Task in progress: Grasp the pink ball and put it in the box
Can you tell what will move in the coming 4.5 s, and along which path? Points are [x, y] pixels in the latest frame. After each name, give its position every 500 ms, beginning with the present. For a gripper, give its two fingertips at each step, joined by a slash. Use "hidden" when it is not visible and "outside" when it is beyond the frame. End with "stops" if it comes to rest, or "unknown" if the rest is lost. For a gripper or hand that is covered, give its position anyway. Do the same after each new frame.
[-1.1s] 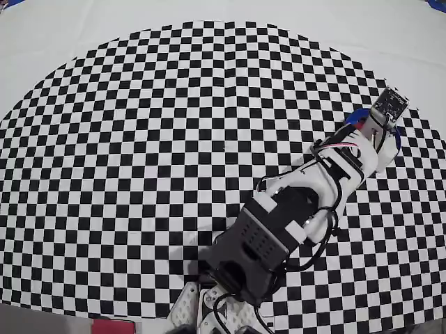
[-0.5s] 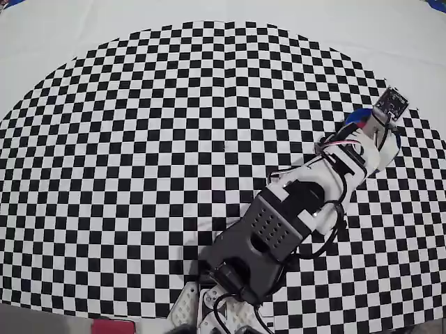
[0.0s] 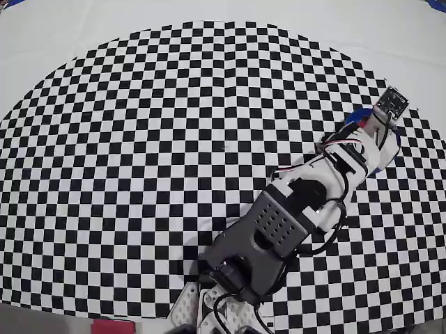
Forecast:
gripper: [412, 108]/[402, 101] [412, 108]/[402, 100] [416, 106]/[398, 93] [410, 92]/[388, 69] [362, 24]/[360, 20] [274, 47]/[274, 47] [229, 97]/[229, 97] [219, 123]/[218, 123] [219, 149]/[219, 149] [218, 149]/[218, 149]

